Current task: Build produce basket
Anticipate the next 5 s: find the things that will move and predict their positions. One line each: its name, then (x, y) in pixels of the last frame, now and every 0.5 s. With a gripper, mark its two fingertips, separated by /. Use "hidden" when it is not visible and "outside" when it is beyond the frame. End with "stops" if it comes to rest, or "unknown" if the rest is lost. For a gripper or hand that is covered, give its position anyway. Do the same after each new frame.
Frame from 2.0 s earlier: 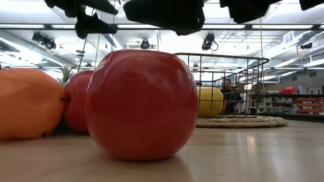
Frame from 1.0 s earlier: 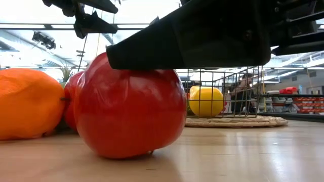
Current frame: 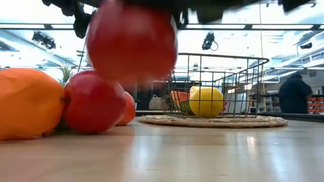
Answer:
large red apple: (132, 40) (180, 5) (206, 23) (212, 54) (219, 88) (227, 100) stops
yellow lemon: (207, 102) (207, 102) (207, 102) (206, 101) (200, 101) (194, 101) (197, 101) stops
robot's right gripper: outside/(117, 17) outside (197, 20)/(200, 19) (198, 30)/(202, 29) (198, 31)/(204, 29) (187, 6)/(192, 23) outside/(149, 34) (110, 9)/(117, 37) (84, 46)/(99, 61) (72, 70)/(93, 75) (77, 84)/(96, 87)

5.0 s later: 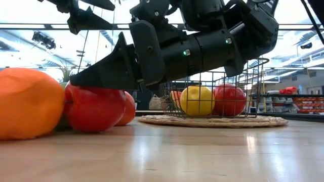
red apple with stem: (95, 102) (96, 102) (107, 33) (165, 43) (192, 46) (202, 59) (187, 87) (183, 94) stops
robot's left gripper: (113, 28)/(115, 10) (113, 28)/(115, 10) (115, 25)/(117, 8) outside outside outside outside outside stops
robot's right gripper: (77, 84)/(96, 87) (78, 82)/(96, 85) (93, 9)/(109, 20) (163, 15)/(171, 13) (189, 29)/(199, 29) (196, 45)/(202, 42) (194, 44)/(201, 42) outside/(159, 8) (120, 29)/(134, 46) (110, 62)/(130, 66) (100, 35)/(122, 39)

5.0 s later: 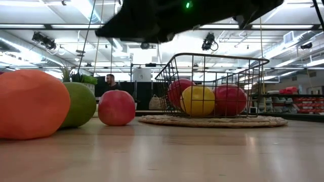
orange: (29, 104) (29, 104) (29, 104) (29, 104) (29, 104) (35, 103) (60, 69) (109, 45) (165, 41) (210, 42) (209, 61)
robot's left gripper: outside outside outside outside outside outside outside outside outside outside (123, 3)/outside
robot's right gripper: (100, 35)/(122, 39) outside/(100, 23) outside/(98, 9) outside/(71, 3) outside/(17, 41) (5, 99)/(53, 97) (7, 71)/(51, 73) (132, 27)/(140, 24) (188, 36)/(192, 34) (209, 45)/(212, 40) (218, 61)/(219, 52)

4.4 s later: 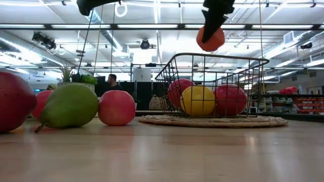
orange: (211, 38) (210, 57) (208, 77) (208, 93) stops
robot's left gripper: outside outside (68, 35)/outside (39, 61)/(13, 40) (34, 91)/(7, 81) (20, 109)/outside (34, 102)/(9, 87) (81, 67)/(55, 42) (33, 78)/outside outside outside
robot's right gripper: (204, 42)/(209, 38) (216, 60)/(217, 52) (219, 41)/(219, 38) (248, 0)/(235, 10) outside/(244, 2) outside/(244, 3) outside/(247, 1) outside/(249, 8) (281, 34)/(263, 38) outside/(272, 15) outside/(277, 13)

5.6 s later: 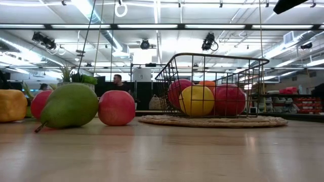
dark red pomegranate: hidden hidden hidden (86, 12) (136, 4) (168, 14) (176, 17) (177, 27) (180, 42) (194, 72) (208, 77)
yellow lemon: (196, 101) (196, 101) (196, 101) (196, 101) (196, 101) (196, 101) (196, 101) (196, 101) (197, 101) (201, 100) (203, 101)
robot's left gripper: outside outside outside (73, 46)/(69, 33) (157, 9)/outside (186, 13)/outside (192, 10)/outside (195, 31)/(195, 22) (196, 27)/(190, 18) (200, 28)/(197, 20) (184, 16)/outside
robot's right gripper: outside/(277, 12) outside/(278, 12) outside/(278, 11) outside/(278, 7) outside outside (217, 13)/(226, 11) (216, 25)/(224, 16) (217, 41)/(226, 30) (215, 44)/(225, 33) (204, 35)/(214, 30)

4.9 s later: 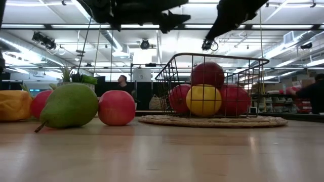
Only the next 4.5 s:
green pear: (69, 106) (69, 106) (69, 106) (69, 106) (57, 105) (45, 104) (32, 103) (77, 104) (114, 105) (113, 104)
robot's left gripper: (190, 17)/(188, 1) (171, 31)/(169, 14) (142, 44)/(147, 40) (114, 75)/(118, 75) (117, 89)/(120, 85) (120, 97)/(124, 94) (127, 107)/(133, 107) (134, 99)/(139, 99) (127, 106)/(129, 108) (132, 101)/(134, 102)
robot's right gripper: (208, 38)/(219, 32) (181, 17)/(185, 24) (182, 19)/(183, 23) (183, 10)/(185, 20) (186, 1)/(187, 15) (186, 2)/(187, 16) (187, 3)/(187, 17) stops

